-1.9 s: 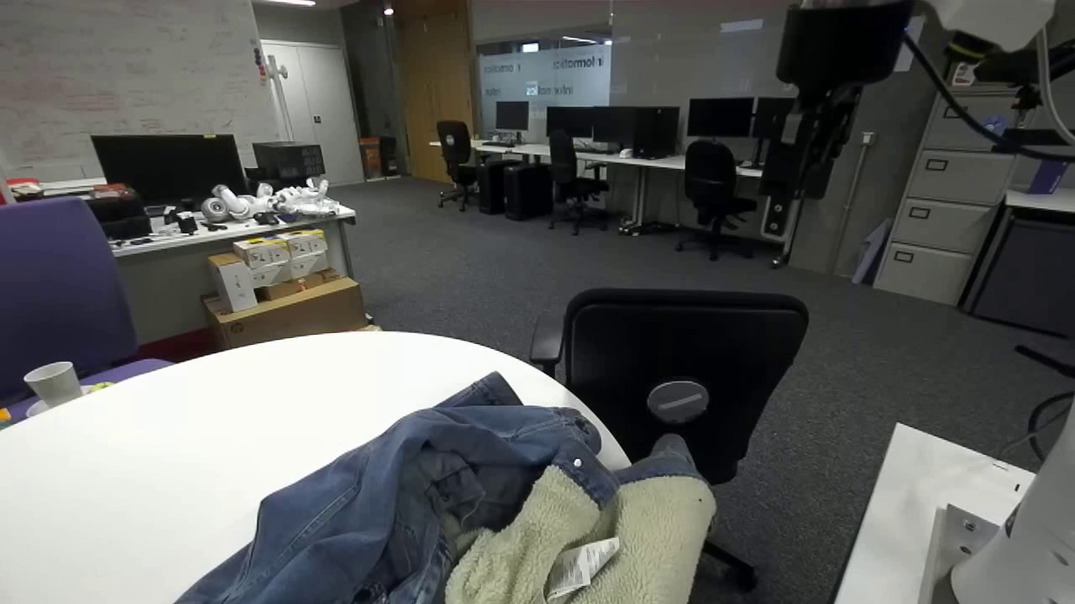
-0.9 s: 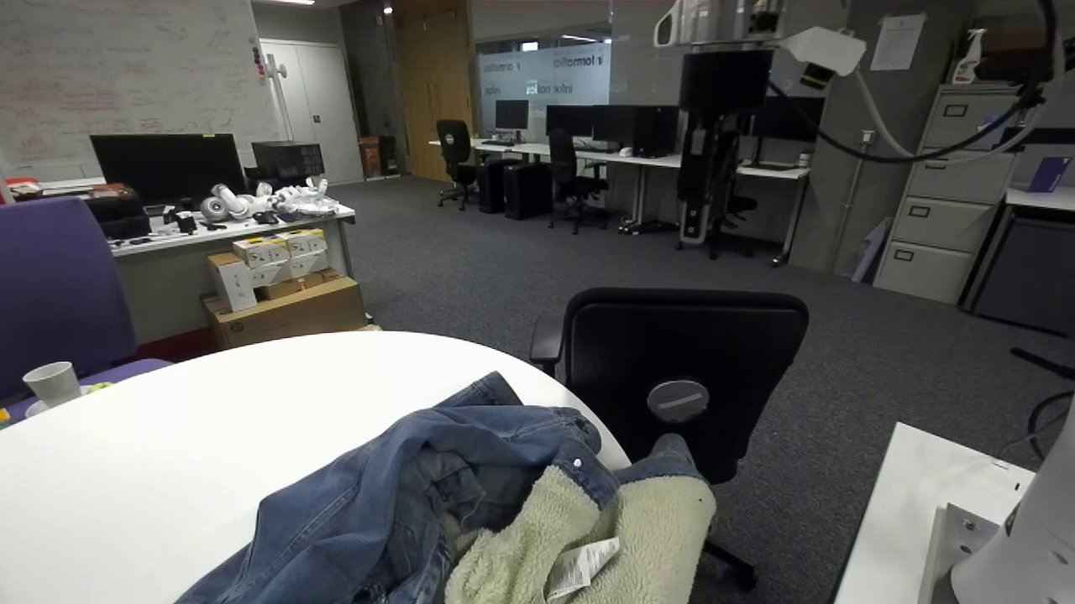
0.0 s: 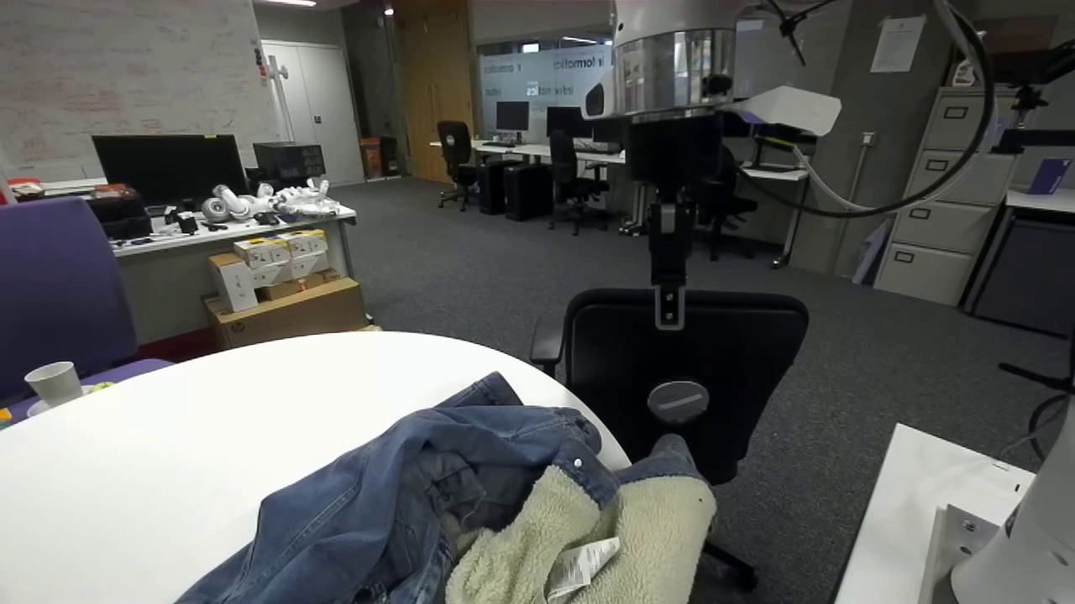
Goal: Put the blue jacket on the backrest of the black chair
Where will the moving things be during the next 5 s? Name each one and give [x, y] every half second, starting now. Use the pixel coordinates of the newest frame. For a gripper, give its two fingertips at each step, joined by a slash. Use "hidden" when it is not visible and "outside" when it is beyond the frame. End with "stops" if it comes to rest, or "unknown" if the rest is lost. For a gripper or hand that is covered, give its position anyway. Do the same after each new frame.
black robot gripper: [669, 329]/[670, 305] [632, 349]/[637, 323] [605, 418]/[587, 388] [571, 446]/[554, 414] [523, 467]/[499, 430] [474, 489]/[443, 447] [432, 536]/[393, 485] [415, 582]/[370, 523] outside outside outside

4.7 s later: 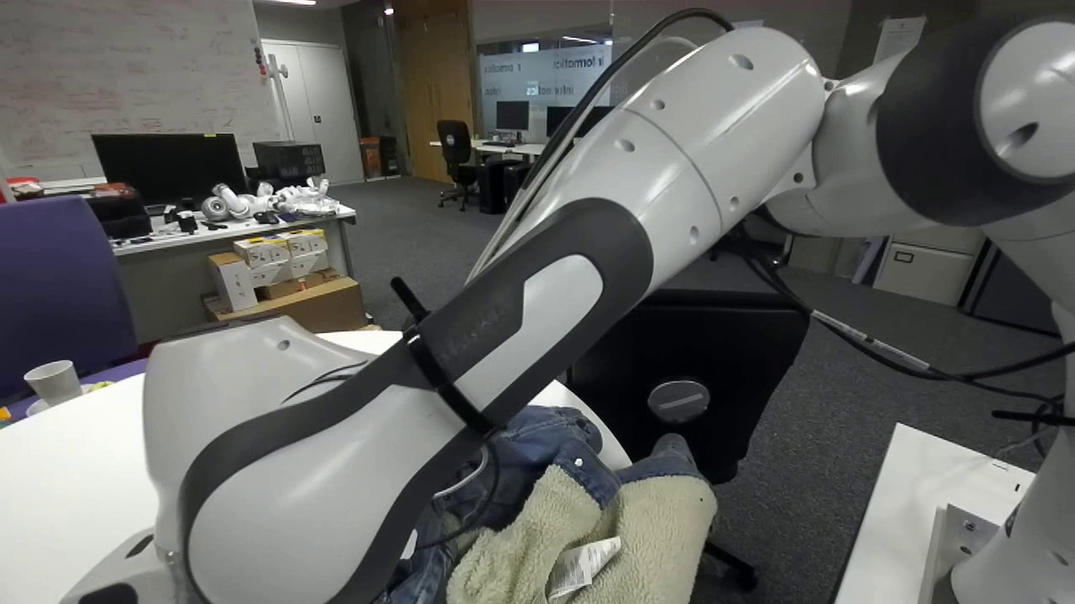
blue denim jacket with fleece lining: [470, 534] [470, 534] [471, 533] [475, 529] [485, 515] stops
black robot gripper: outside outside outside [407, 568]/[394, 557] [484, 456]/[472, 448] [511, 440]/[497, 432] [445, 533]/[427, 521] [383, 591]/[363, 578] [367, 586]/[345, 573] [351, 580]/[328, 568] outside

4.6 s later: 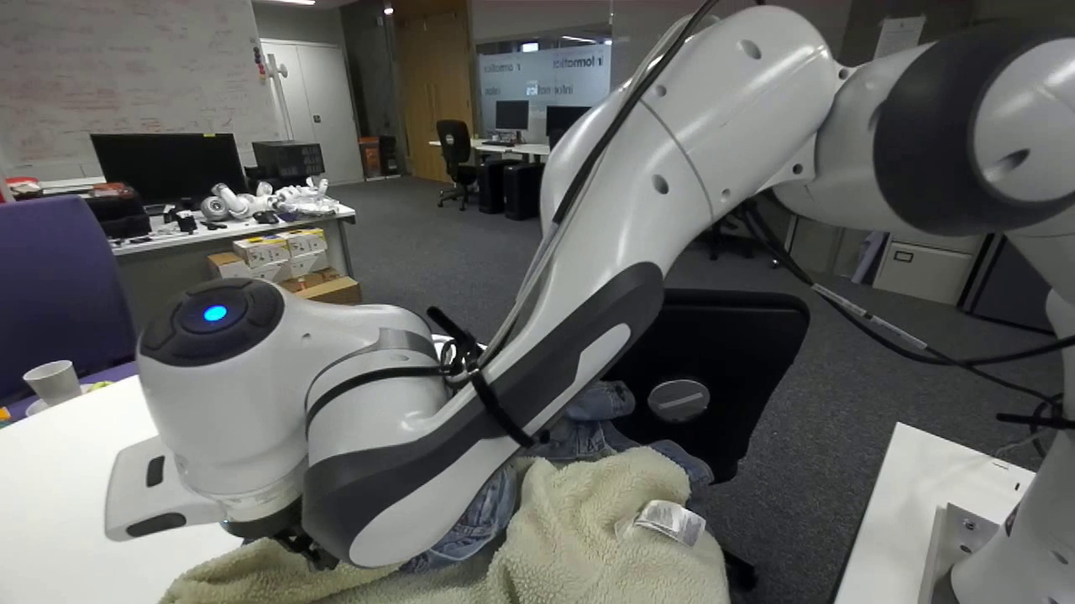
blue denim jacket with fleece lining: [480, 510] [480, 510] [480, 510] [480, 510] [480, 510] [480, 510] [480, 510] [477, 509] [461, 505] [447, 501] [441, 499]
black robot gripper: [348, 579]/[324, 567] outside outside outside outside outside outside outside [186, 562]/[176, 555] [163, 528]/[153, 521] [160, 508]/[150, 502]

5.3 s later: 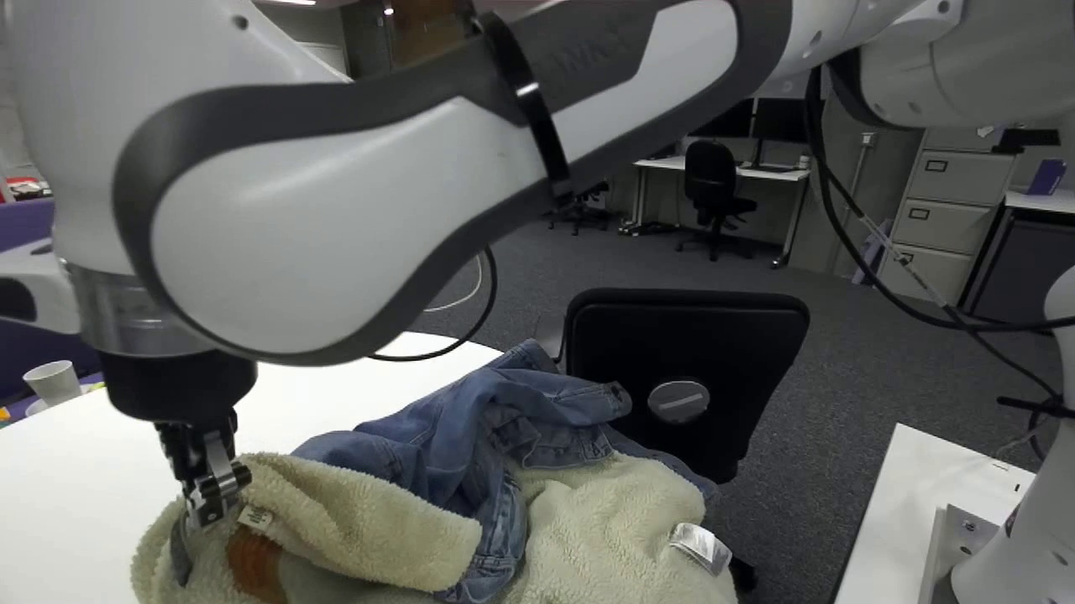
blue denim jacket with fleece lining: [450, 500] [466, 505] [491, 508] [517, 506] [543, 501] [552, 492] [544, 495] [543, 495] [543, 495] [548, 496] [587, 493]
black robot gripper: [210, 525]/[200, 518] [243, 583]/[231, 578] [338, 589]/[326, 585] [454, 523]/[444, 518] [553, 424]/[543, 421] [552, 364]/[540, 361] [529, 370]/[517, 366] [526, 371]/[514, 367] [527, 372]/[515, 369] [551, 383]/[540, 379] [634, 377]/[621, 372]

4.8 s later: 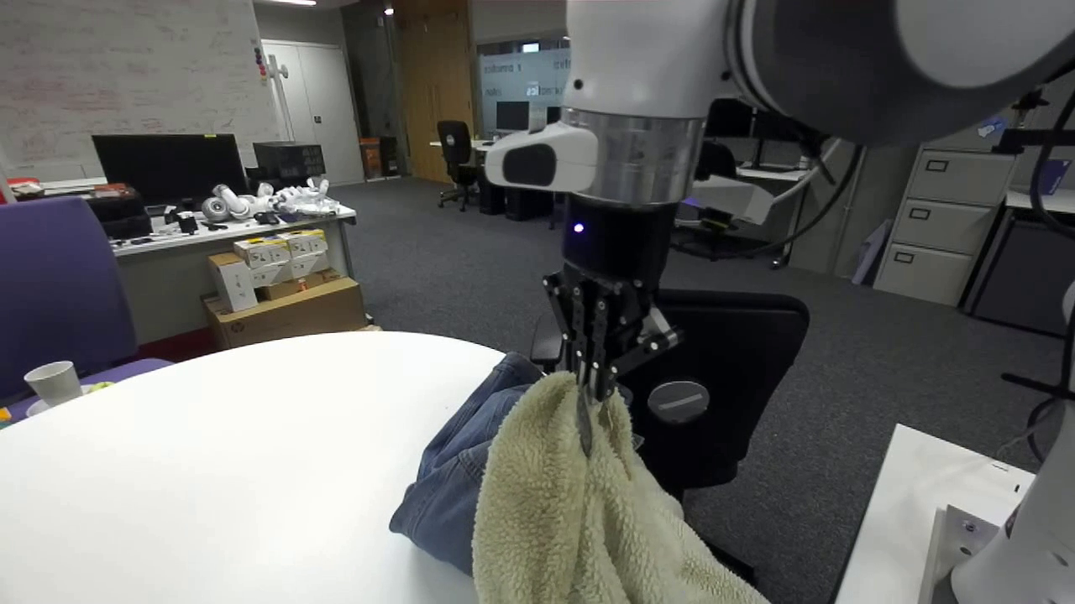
blue denim jacket with fleece lining: [558, 498] [630, 484] [675, 433] [714, 385] [744, 354] [793, 330] [786, 352] [730, 374] [709, 354] [698, 323] [692, 338]
black robot gripper: [595, 398]/[583, 394] [692, 346]/[679, 339] [755, 243]/[741, 236] [810, 145]/[796, 138] [840, 91]/[826, 84] outside [836, 69]/[825, 62] [727, 123]/[717, 117] [676, 72]/[666, 68] [677, 8]/[667, 5] [655, 50]/[645, 47]

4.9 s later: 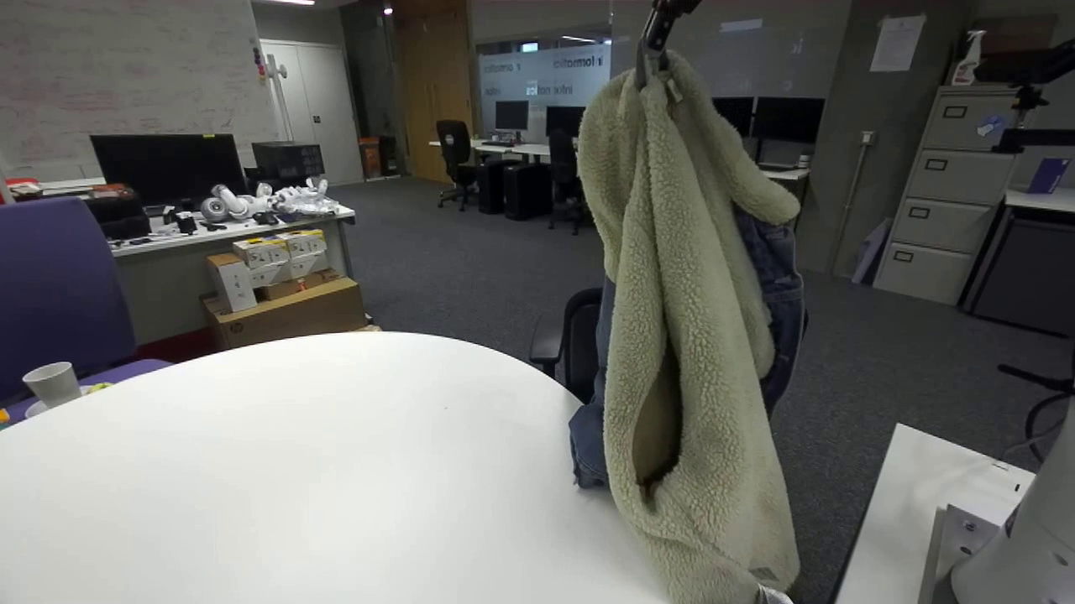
blue denim jacket with fleece lining: [690, 341] [703, 320] [701, 313] [699, 306] [693, 302] [687, 292] [685, 289] [685, 330] [689, 372] [693, 390] [694, 393]
black robot gripper: [655, 50]/[645, 47] outside outside outside outside outside outside outside [695, 148]/[688, 144] [704, 208]/[697, 205] [704, 215]/[697, 211]

